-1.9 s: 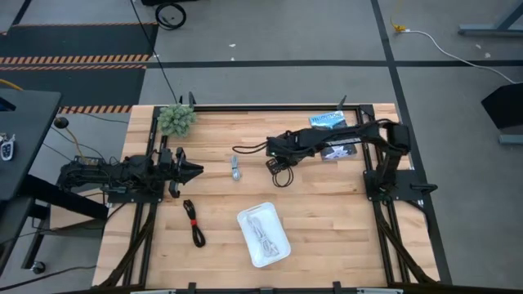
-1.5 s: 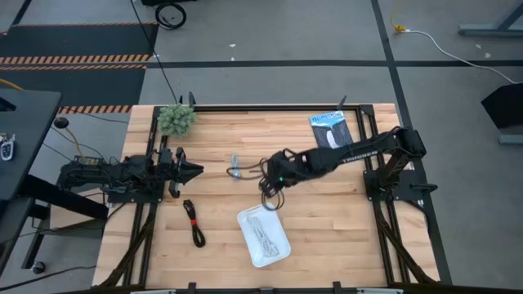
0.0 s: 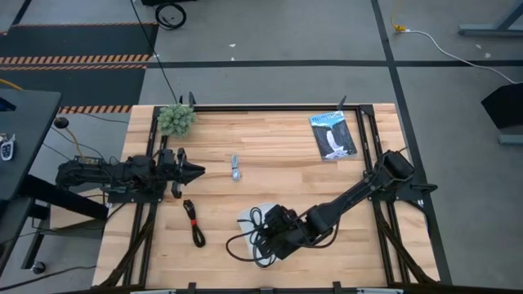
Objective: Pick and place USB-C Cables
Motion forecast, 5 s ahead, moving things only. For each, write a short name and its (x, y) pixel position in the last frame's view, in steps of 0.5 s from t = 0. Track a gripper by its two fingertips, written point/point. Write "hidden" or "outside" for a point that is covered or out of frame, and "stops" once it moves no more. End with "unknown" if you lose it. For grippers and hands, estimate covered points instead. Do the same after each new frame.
robot's right gripper: (260, 236)/(264, 232) (263, 230)/(267, 225) (264, 233)/(267, 228) (268, 236)/(272, 231) (266, 236)/(273, 228) (266, 215)/(273, 206) (285, 196)/(290, 189) (295, 179)/(300, 173) (290, 159)/(294, 153) (300, 123)/(304, 116) (306, 142)/(308, 131)

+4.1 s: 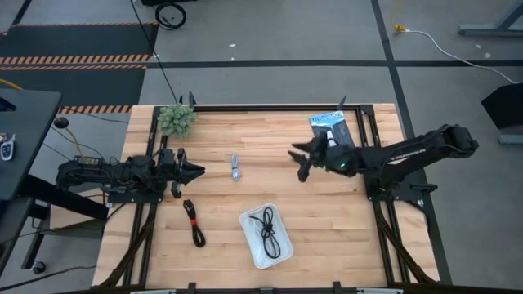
robot's left gripper: (204, 169)/(204, 172) (204, 169)/(204, 172) (204, 167)/(204, 169) (208, 191)/(207, 191) (211, 210)/(211, 210) (190, 221)/(191, 221) (187, 223)/(193, 225) (189, 226)/(201, 227) (190, 223)/(199, 224) (189, 224)/(197, 224) (193, 226)/(200, 226)
robot's right gripper: (288, 152)/(292, 146) (298, 128)/(302, 120) (305, 145)/(306, 134) (305, 138)/(308, 128) (305, 135)/(308, 125) (302, 139)/(305, 129) (304, 140)/(307, 129) (306, 147)/(308, 136) (305, 150)/(306, 139) (306, 155)/(307, 144) (308, 155)/(309, 144)

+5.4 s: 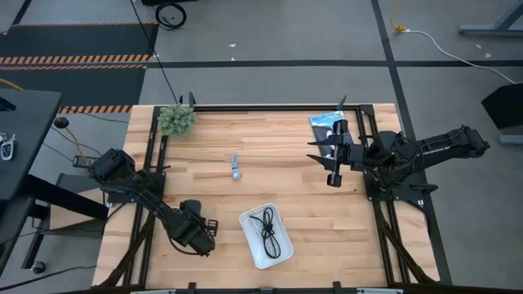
black cable with red strap: hidden hidden (243, 228) (264, 233) (270, 233) (265, 233) (267, 232) stops
robot's left gripper: (195, 226)/(199, 226) (212, 224)/(215, 224) (245, 227)/(248, 227) (262, 233)/(264, 234) (273, 228)/(276, 229) (263, 233)/(267, 233) (265, 234)/(272, 233) (271, 233)/(282, 236) (252, 208)/(262, 213) (242, 186)/(248, 192) (227, 174)/(229, 176)
robot's right gripper: (307, 154)/(309, 144) (318, 149)/(319, 138) (325, 142)/(326, 132) (323, 140)/(325, 130) (323, 142)/(325, 132) (322, 143)/(324, 133) (320, 146)/(322, 135) stops

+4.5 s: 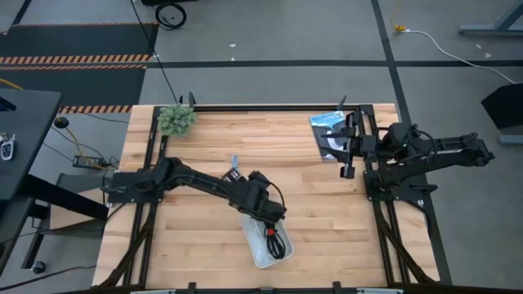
small light blue cable: (235, 168) (235, 168) (235, 168) (235, 168) (235, 168) (233, 168) (237, 176) (247, 196) (258, 217) (264, 229) hidden
robot's left gripper: (242, 186)/(248, 192) (227, 174)/(229, 176) (233, 163)/(239, 165) (232, 165)/(241, 167) (234, 171)/(239, 172) (233, 173)/(236, 174) (238, 171)/(240, 172) (253, 193)/(254, 194) (256, 228)/(257, 228) (265, 236)/(266, 236) (261, 240)/(266, 240)

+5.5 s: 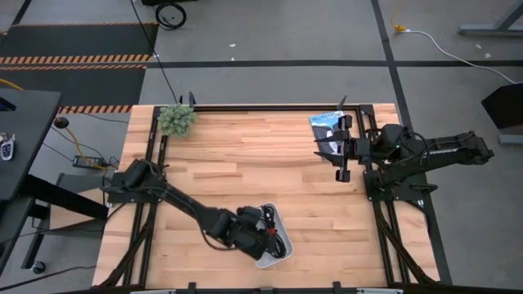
robot's left gripper: (260, 239)/(266, 241) (269, 207)/(273, 212) (280, 172)/(281, 179) (287, 176)/(286, 183) (265, 190)/(263, 196) (250, 185)/(248, 192) (231, 178)/(229, 186) (213, 185)/(210, 192) (196, 190)/(193, 197) (191, 201)/(186, 207) (192, 200)/(188, 207)
robot's right gripper: (314, 152)/(315, 141) (314, 154)/(314, 143) (314, 158)/(314, 148) (319, 165)/(319, 157) (320, 165)/(321, 158) (324, 161)/(325, 157) (326, 154)/(327, 151) stops

